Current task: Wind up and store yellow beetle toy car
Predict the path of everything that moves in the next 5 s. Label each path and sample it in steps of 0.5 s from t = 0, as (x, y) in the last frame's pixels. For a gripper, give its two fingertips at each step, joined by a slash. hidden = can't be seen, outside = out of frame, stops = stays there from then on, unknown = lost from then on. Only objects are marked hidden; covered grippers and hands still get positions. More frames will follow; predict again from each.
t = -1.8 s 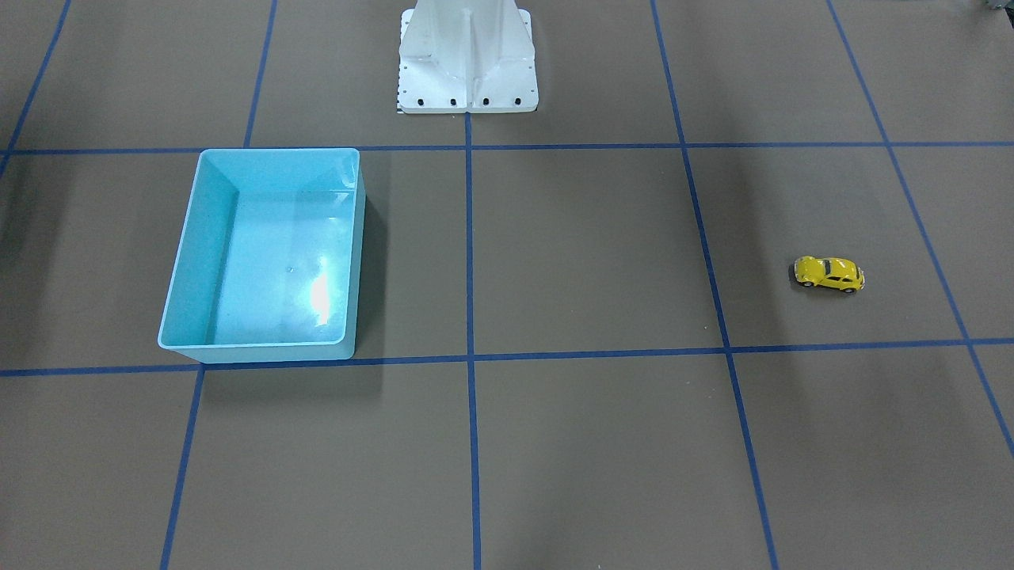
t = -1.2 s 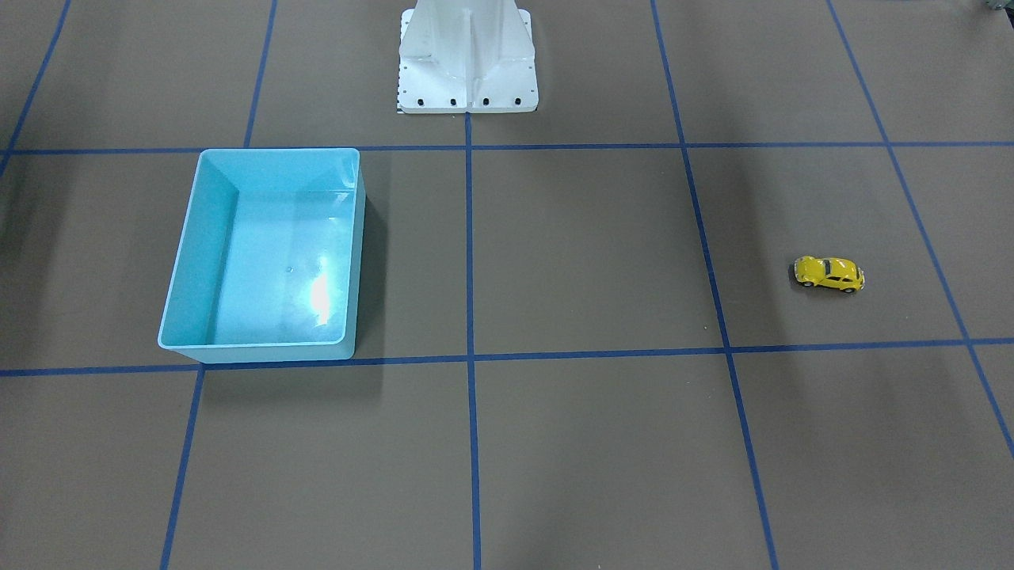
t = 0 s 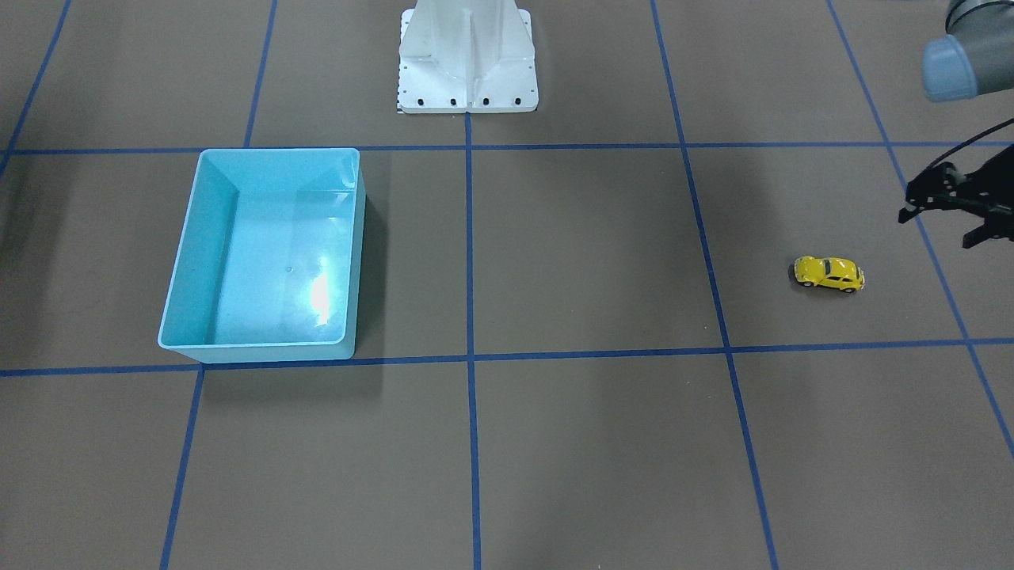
yellow beetle toy car: (829, 274) (829, 274) (829, 274) (829, 274) (829, 274) (826, 274) (824, 274) (809, 275) (771, 277) (733, 278) (715, 279)
robot's left gripper: (947, 246)/(885, 221) (860, 260)/(813, 220) (837, 273)/(821, 226) (821, 277)/(812, 230) (826, 292)/(817, 246) (825, 301)/(816, 256) (818, 299)/(813, 266) (801, 298)/(798, 273) (757, 310)/(753, 284) (720, 303)/(714, 277) (704, 304)/(697, 277)

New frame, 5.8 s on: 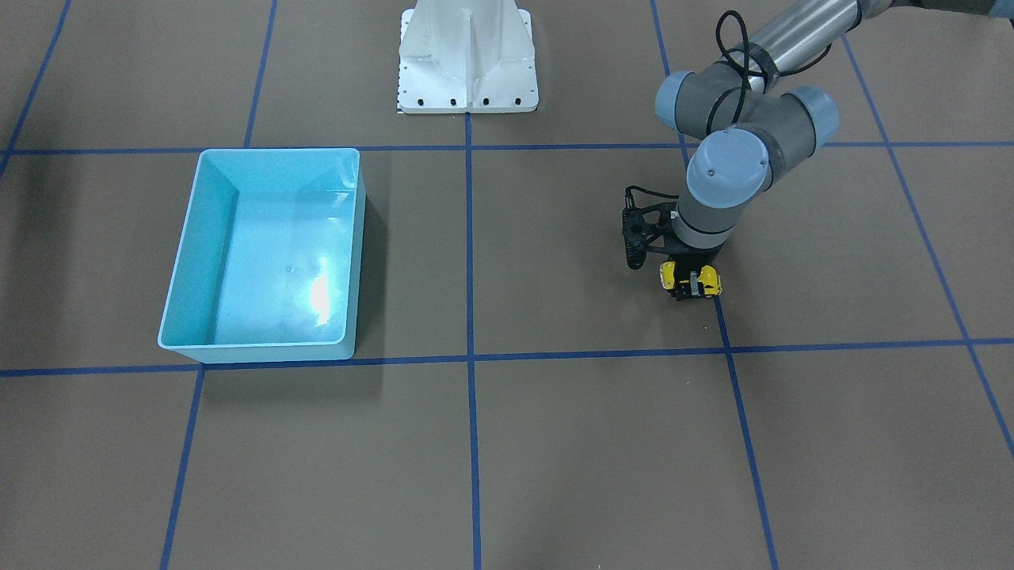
yellow beetle toy car: (691, 280) (695, 278) (698, 275) (705, 272) (717, 270) (734, 266) (749, 262) (757, 261) (763, 259) (769, 258) (775, 256)
robot's left gripper: (675, 302)/(671, 275) (675, 301)/(671, 275) (678, 300)/(674, 273) (688, 295)/(683, 269) (699, 293)/(695, 267) (720, 289)/(715, 264) (732, 285)/(728, 260) (738, 283)/(734, 259) (743, 282)/(740, 257) (748, 280)/(745, 255) (758, 279)/(755, 254)

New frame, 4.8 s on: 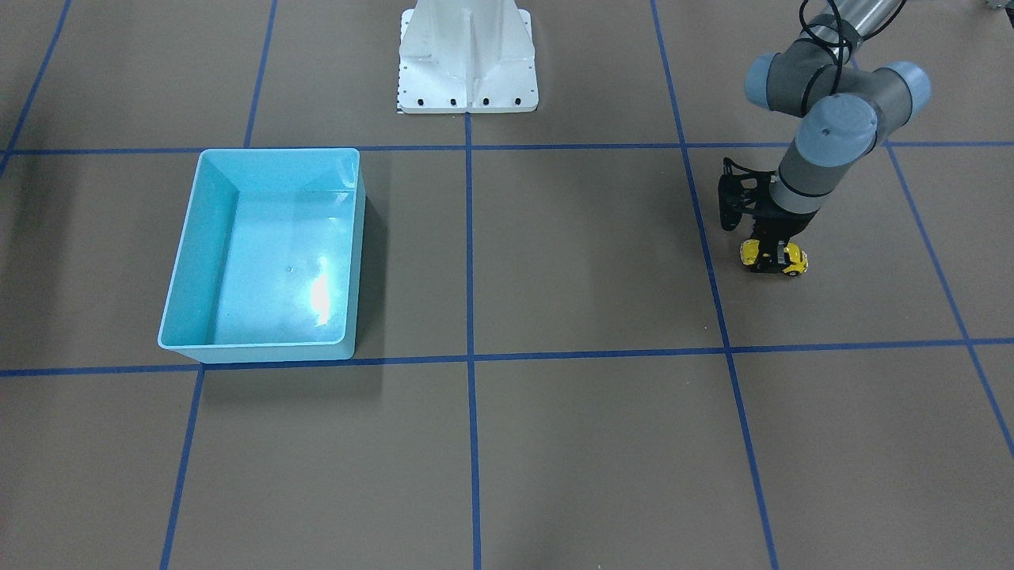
yellow beetle toy car: (773, 256) (779, 256) (778, 258) (759, 264) (724, 275) (699, 284) (699, 285) (702, 285) (707, 285) (712, 285) (720, 284)
robot's left gripper: (756, 278)/(752, 254) (763, 279)/(760, 254) (767, 279)/(763, 254) (744, 286)/(737, 260) (694, 302)/(687, 275) (681, 306)/(677, 278) (681, 308)/(677, 281) (680, 309)/(676, 282) (682, 312)/(679, 285) (693, 308)/(689, 282) (703, 306)/(699, 280)

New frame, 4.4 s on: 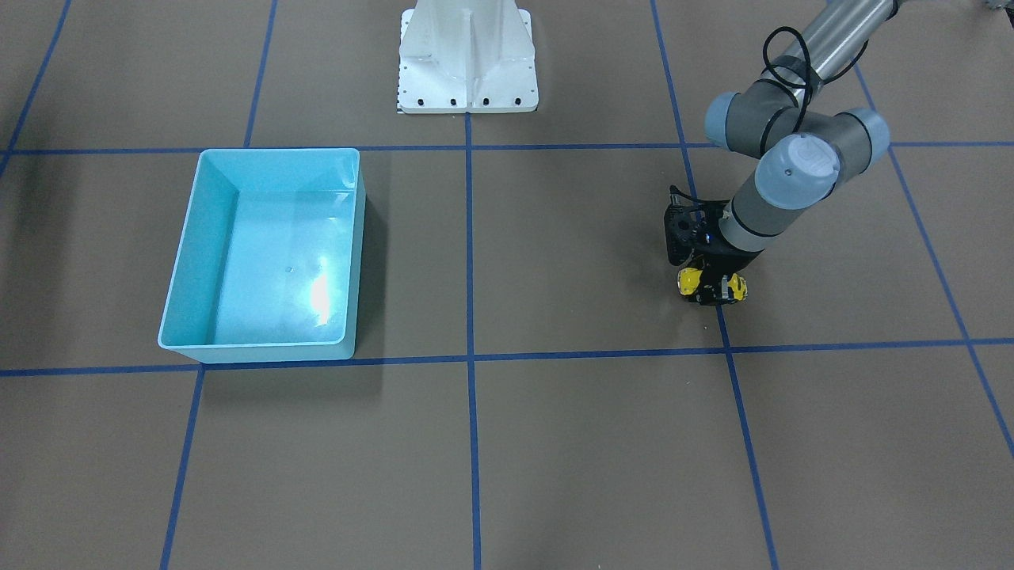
yellow beetle toy car: (711, 285) (719, 284) (726, 284) (735, 282) (744, 280) (752, 279) (737, 275) (713, 271) (667, 264) (550, 247) (433, 231)
robot's left gripper: (692, 309)/(688, 283) (702, 306)/(698, 280) (707, 306)/(704, 280) (716, 305)/(713, 279) (724, 302)/(721, 277) (732, 301)/(729, 275) (739, 299)/(736, 274) (744, 301)/(740, 272) (754, 310)/(747, 264) (764, 314)/(755, 266) (818, 317)/(785, 270)

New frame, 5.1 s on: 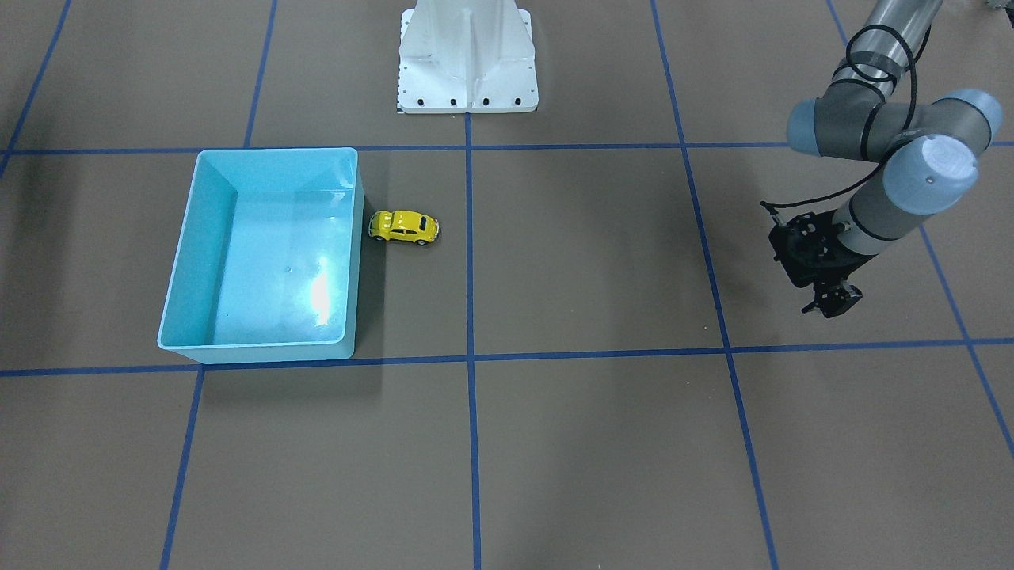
yellow beetle toy car: (404, 226) (404, 226) (404, 226) (404, 226) (404, 226) (404, 226) (404, 226) (404, 226) (404, 226) (410, 214) (415, 201)
robot's left gripper: (836, 317)/(795, 274) (933, 310)/(871, 287) outside/(985, 276) outside outside outside stops
robot's right gripper: outside outside outside (217, 191)/(135, 211) (351, 149)/(296, 191) (375, 178)/(355, 225) (392, 201)/(379, 246) (404, 203)/(394, 245) (402, 219)/(393, 260) (410, 225)/(403, 252) (420, 204)/(414, 227)

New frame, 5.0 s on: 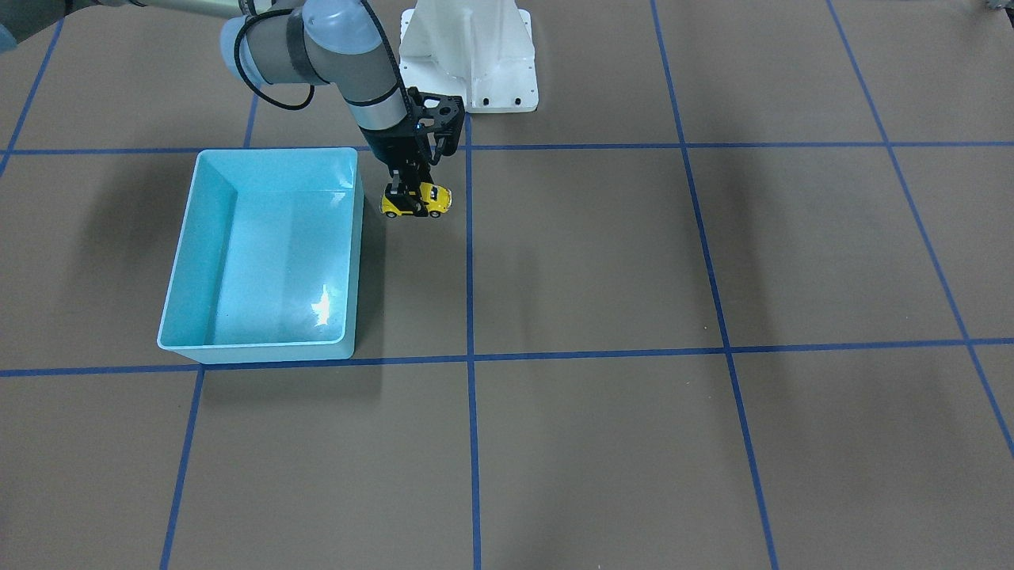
yellow beetle toy car: (417, 201) (350, 215) (284, 228) (277, 245) (286, 260) stops
robot's right gripper: (420, 204)/(414, 227) (375, 201)/(364, 230) (283, 221)/(275, 250) (277, 254)/(272, 281) (286, 252)/(281, 284) (254, 209)/(232, 265) (64, 240)/outside outside outside outside outside

